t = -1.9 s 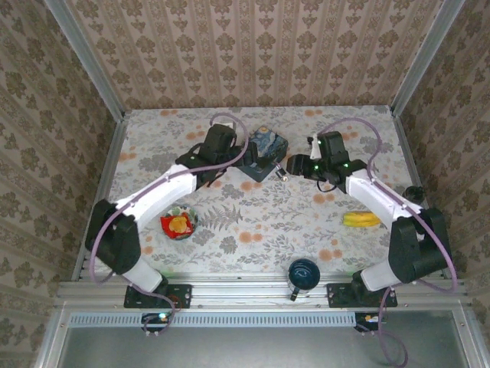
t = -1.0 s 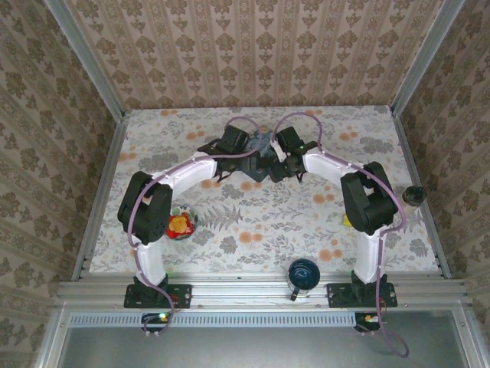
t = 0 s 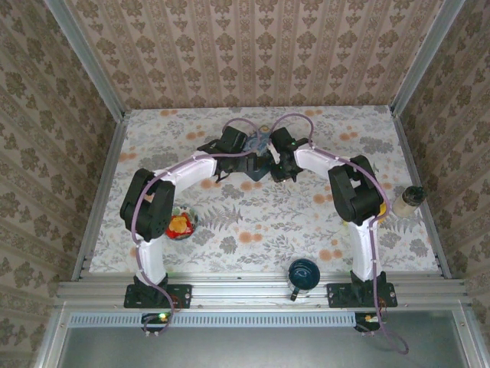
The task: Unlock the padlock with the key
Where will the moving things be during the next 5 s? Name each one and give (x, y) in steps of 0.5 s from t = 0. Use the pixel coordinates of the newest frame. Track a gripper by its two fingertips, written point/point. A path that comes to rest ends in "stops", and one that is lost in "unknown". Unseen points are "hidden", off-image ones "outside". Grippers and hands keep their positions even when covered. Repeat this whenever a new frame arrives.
blue Starry Night tin box: (260, 153) (272, 165) stops
small silver key: (285, 180) (285, 199) (284, 202) (281, 201) (277, 198) (275, 197) (274, 197) (273, 197) hidden hidden hidden
robot's left gripper: (225, 163)/(250, 163) (219, 167)/(244, 166) (235, 166)/(261, 167) (235, 168)/(260, 168) stops
robot's right gripper: (279, 177)/(285, 175) (280, 197)/(286, 195) (278, 198)/(284, 197) (278, 196)/(284, 196) (277, 188)/(282, 188) (281, 179)/(285, 180) (276, 187)/(286, 190) (275, 190)/(286, 193) (276, 189)/(284, 192) (277, 189)/(284, 191) (281, 186)/(287, 188)

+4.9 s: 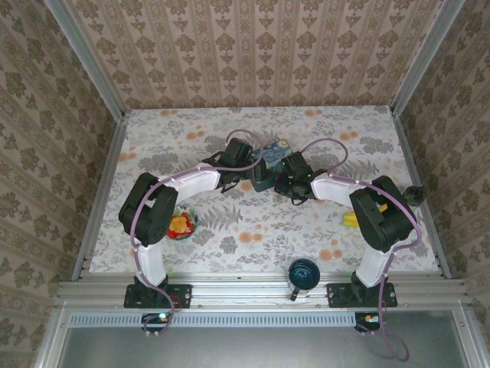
blue Starry Night tin box: (271, 166) (272, 166) (273, 166) (274, 169) (275, 172) (276, 174) (278, 173) (279, 173) (277, 172) (276, 170) (274, 168)
small black padlock: hidden hidden hidden hidden hidden (286, 192) (291, 191) (292, 191) (295, 187) (298, 182) (302, 178)
robot's left gripper: (236, 171)/(260, 168) (238, 172)/(262, 169) (241, 172)/(262, 170) (239, 168)/(257, 165) (233, 169)/(255, 166) (246, 178)/(271, 180) (248, 178)/(269, 178) (246, 176)/(266, 175) (246, 175)/(266, 175) (245, 174)/(265, 173) (246, 172)/(259, 170)
robot's right gripper: (280, 187)/(286, 190) (285, 182)/(290, 185) (288, 180)/(294, 183) (290, 180)/(296, 183) (283, 190)/(289, 193) (283, 192)/(288, 194) (288, 189)/(293, 192) (289, 190)/(294, 193) (291, 186)/(295, 190) (293, 176)/(296, 180) (299, 171)/(303, 176)

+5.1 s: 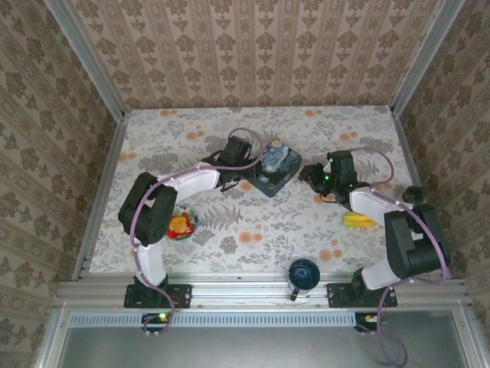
blue Starry Night tin box: (273, 168) (268, 158) (265, 155) (265, 155) (265, 155) (265, 156) (265, 159) (264, 162) stops
small black padlock: (303, 178) (303, 199) (303, 199) (299, 196) stops
robot's left gripper: (245, 170)/(257, 169) (237, 154)/(248, 152) (224, 156)/(246, 151) (225, 160)/(246, 155) (232, 162)/(249, 158) (235, 162)/(252, 158) (240, 160)/(254, 156) (235, 162)/(253, 157) (175, 160)/(202, 154) (129, 183)/(157, 172) (130, 187)/(158, 180)
robot's right gripper: (301, 173)/(305, 177) (301, 196)/(306, 199) (301, 197)/(307, 199) (296, 195)/(307, 196) (290, 172)/(307, 173) (283, 144)/(297, 147) (282, 157)/(290, 159) (283, 163)/(298, 167) (313, 166)/(342, 169) (340, 173)/(371, 179) (344, 177)/(374, 181)

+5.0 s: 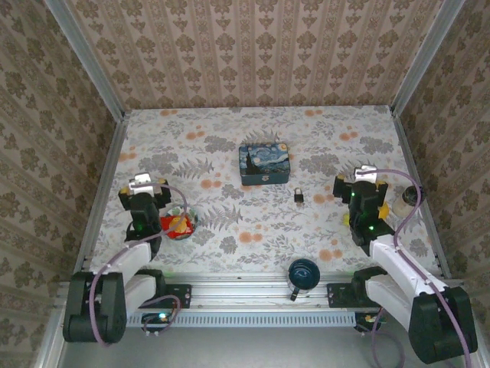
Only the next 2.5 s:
robot's left gripper: (129, 187)/(158, 180) (138, 184)/(165, 180) (139, 175)/(166, 171) (151, 173)/(177, 174) stops
robot's right gripper: (344, 177)/(374, 181) (344, 169)/(373, 173) (343, 170)/(371, 174) (337, 173)/(364, 175) (331, 167)/(358, 169) (325, 169)/(351, 169)

